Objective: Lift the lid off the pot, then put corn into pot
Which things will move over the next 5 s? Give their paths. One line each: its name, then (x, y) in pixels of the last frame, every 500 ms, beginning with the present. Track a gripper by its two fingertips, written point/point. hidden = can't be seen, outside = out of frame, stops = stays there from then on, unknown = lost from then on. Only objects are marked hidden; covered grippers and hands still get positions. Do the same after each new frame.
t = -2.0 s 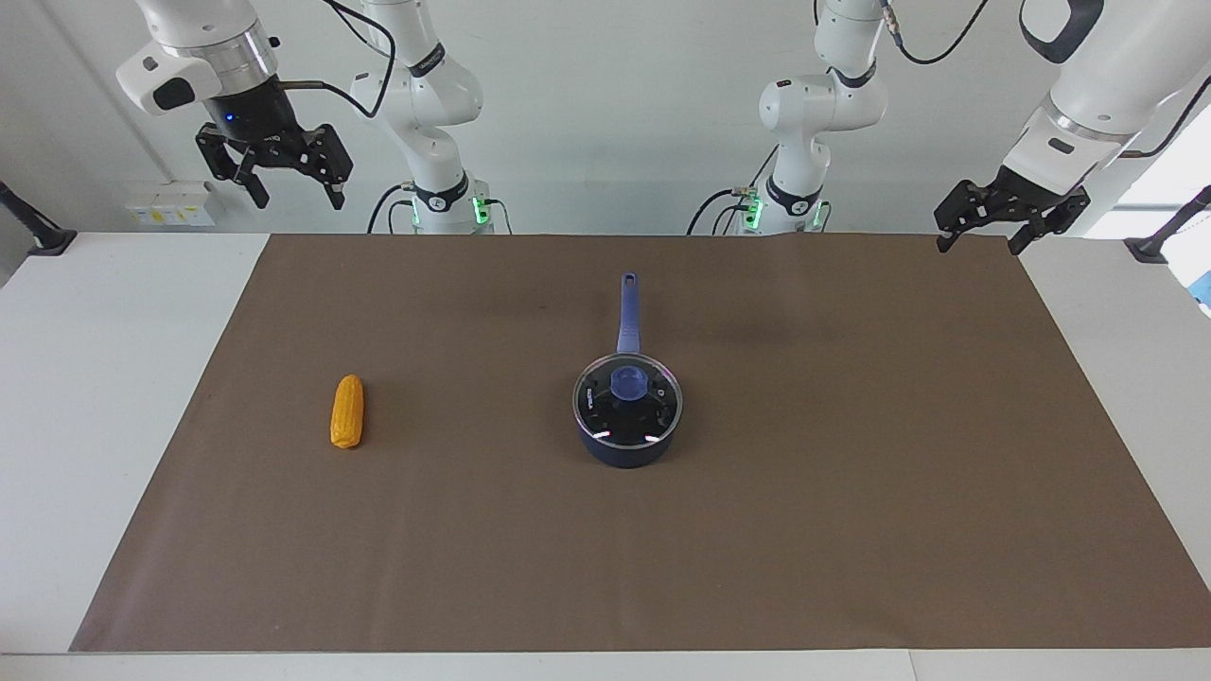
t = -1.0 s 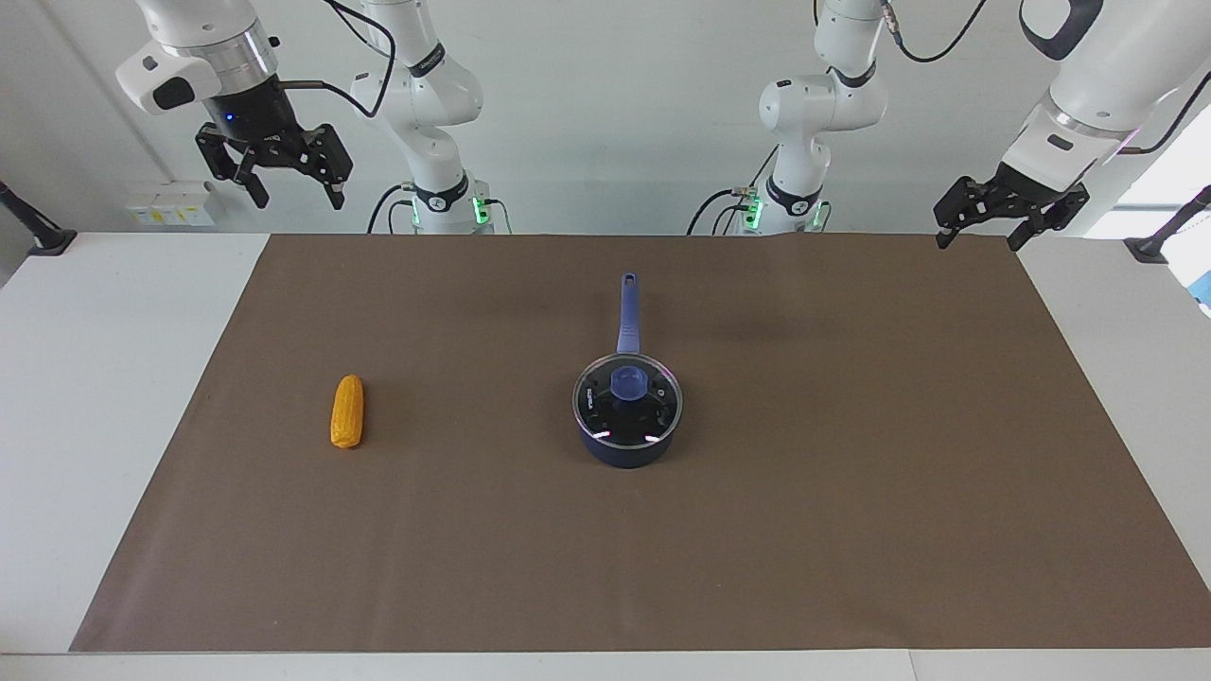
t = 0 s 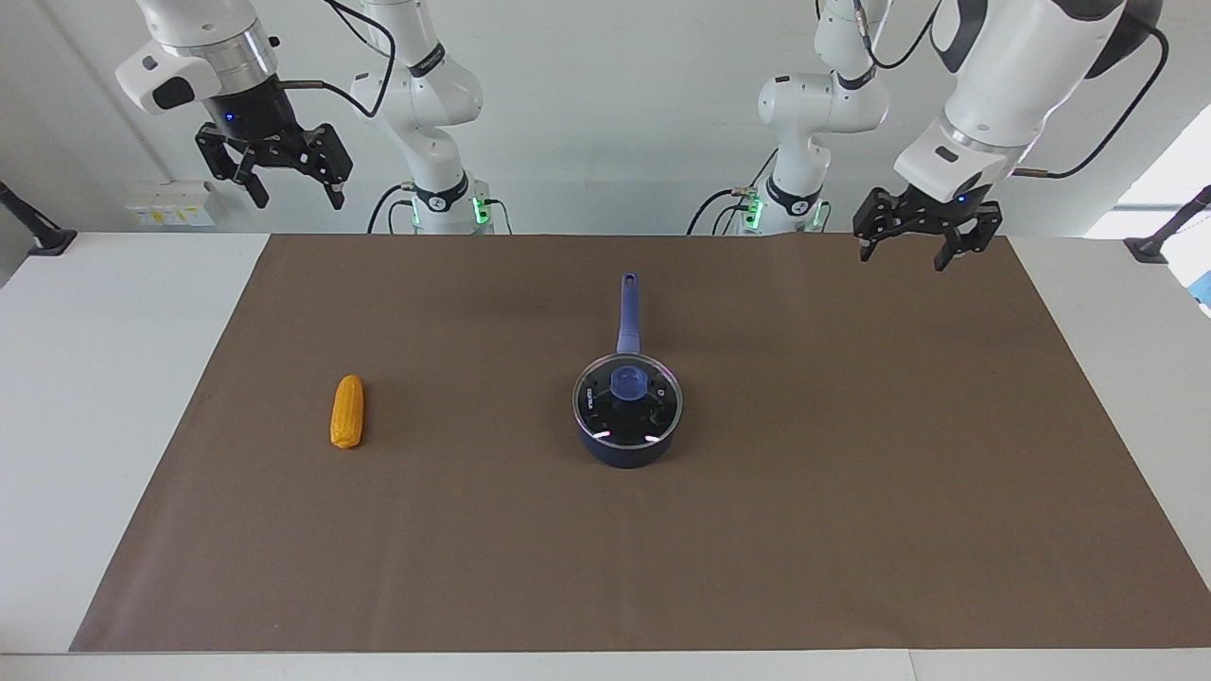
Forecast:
yellow corn cob: (346, 411) (346, 411) (346, 411) (346, 411) (346, 411) (346, 411) (346, 411) (342, 409) (348, 397) (405, 373) (504, 370)
glass lid with blue knob: (626, 399) (626, 399) (626, 399) (626, 399) (626, 399) (626, 399) (626, 399) (627, 397) (650, 392) (719, 382) (801, 373)
robot's left gripper: (849, 264)/(918, 272) (747, 300)/(812, 307) (652, 345)/(712, 348) (613, 370)/(671, 369) (599, 387)/(655, 386) (601, 390)/(657, 389) (602, 393)/(652, 392) (615, 396)/(641, 396) (626, 381)/(654, 381) (715, 379)/(745, 378) (793, 372)/(824, 372)
robot's right gripper: (266, 203)/(337, 205) (278, 210)/(348, 211) (300, 320)/(365, 321) (310, 398)/(368, 400) (313, 410)/(364, 416) (318, 412)/(369, 415) (323, 419)/(365, 420) (334, 422)/(356, 423) (328, 415)/(352, 415) (387, 377)/(413, 377) (504, 356)/(528, 359)

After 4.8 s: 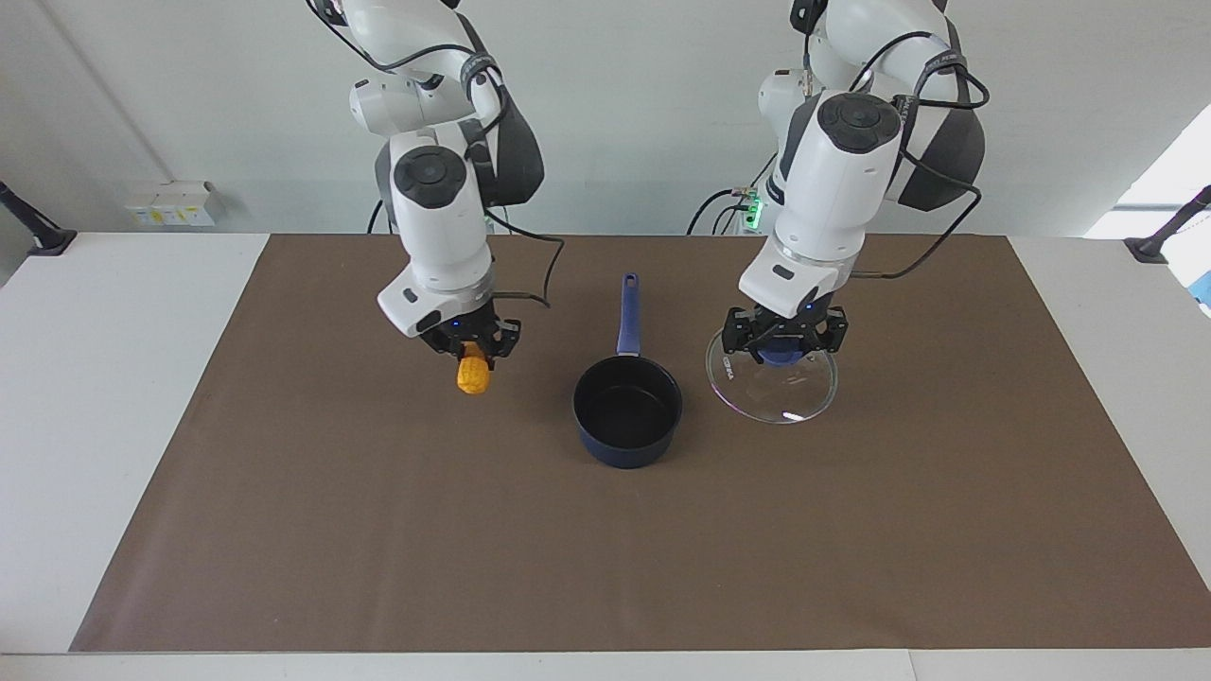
yellow corn cob: (473, 365) (553, 378) (622, 393) (626, 407) stops
glass lid with blue knob: (772, 375) (847, 371) (909, 371) (897, 381) (876, 391) (866, 393) stops
robot's left gripper: (757, 367)/(788, 367) (851, 376)/(881, 378) (900, 366)/(928, 371) (879, 383)/(905, 388) (858, 389)/(883, 395) (853, 383)/(903, 395) (898, 365)/(960, 374) (928, 317)/(995, 322) (929, 256)/(998, 260) stops
robot's right gripper: (461, 365)/(486, 366) (544, 361)/(568, 364) (611, 394)/(634, 396) (615, 413)/(638, 415) (612, 413)/(634, 415) (612, 412)/(634, 414) (610, 414)/(638, 417) (599, 408)/(652, 413) (549, 361)/(609, 369) (433, 316)/(499, 320) (340, 260)/(409, 263)

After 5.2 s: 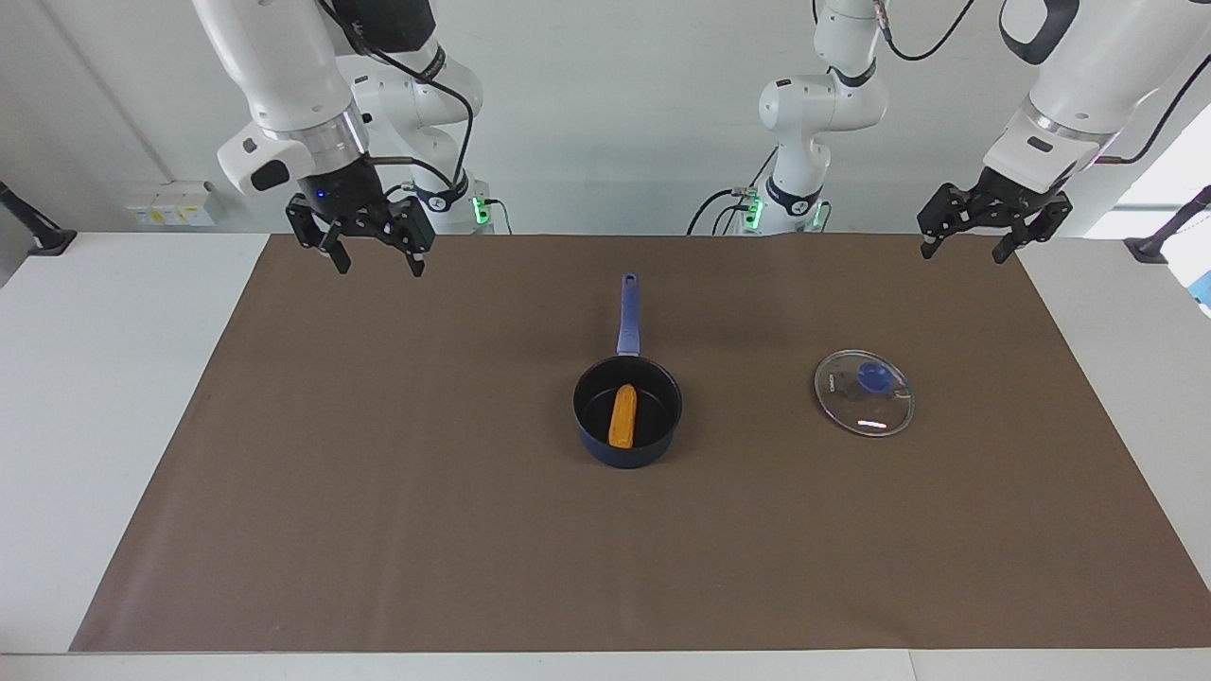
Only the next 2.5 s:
robot's right gripper: (326, 237)/(394, 242) (310, 185)/(378, 189) (288, 192)/(356, 196) (294, 191)/(361, 194) (283, 191)/(352, 195) (282, 191)/(350, 195)

